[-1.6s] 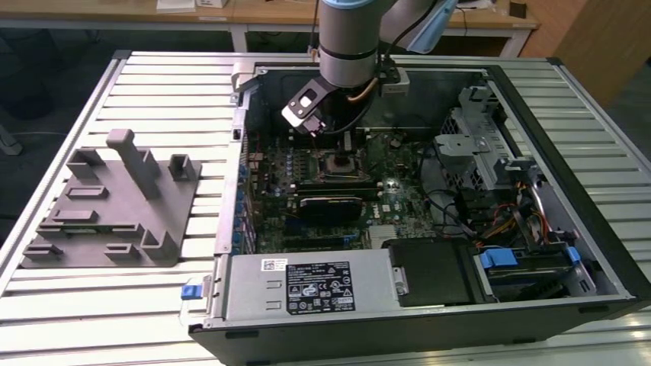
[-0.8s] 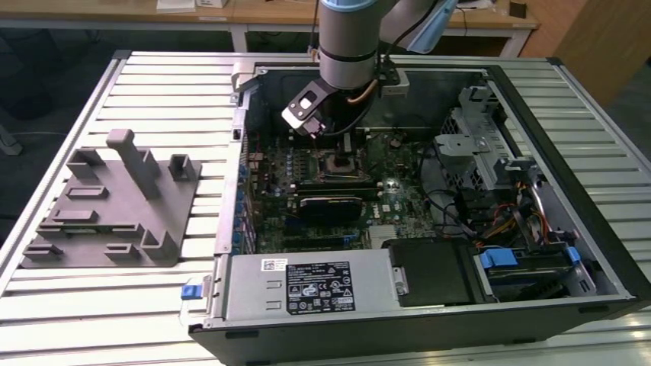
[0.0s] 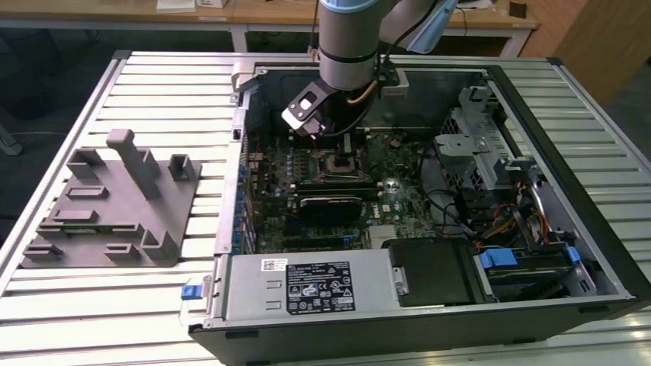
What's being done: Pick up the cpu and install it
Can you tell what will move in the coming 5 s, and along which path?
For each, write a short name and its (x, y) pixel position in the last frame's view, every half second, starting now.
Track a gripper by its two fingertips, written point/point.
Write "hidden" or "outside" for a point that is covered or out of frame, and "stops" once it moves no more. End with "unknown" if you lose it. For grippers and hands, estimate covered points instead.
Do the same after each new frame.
gripper: (340, 163)/(340, 163) (340, 163)/(340, 163) (341, 162)/(340, 162) (341, 159)/(341, 159) (342, 155)/(342, 154) (342, 150)/(342, 149) (343, 146)/(343, 146) stops

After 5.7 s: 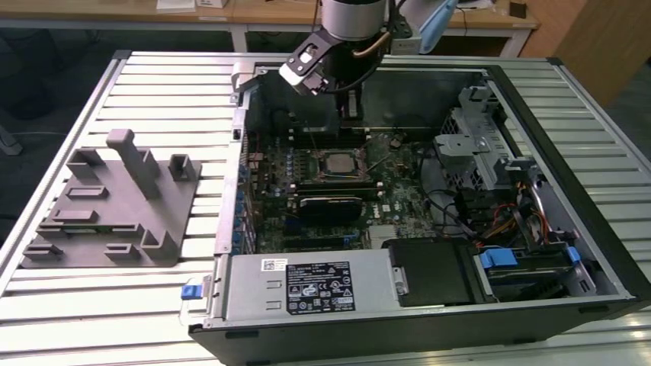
gripper: (344, 136)/(344, 135) (345, 133)/(344, 132) (345, 133)/(345, 132) (350, 132)/(350, 132) (360, 132)/(360, 132) (369, 132)/(369, 132) (379, 132)/(378, 132) (387, 132)/(387, 132) (396, 132)/(396, 132) (402, 132)/(402, 132) (401, 136)/(401, 136)

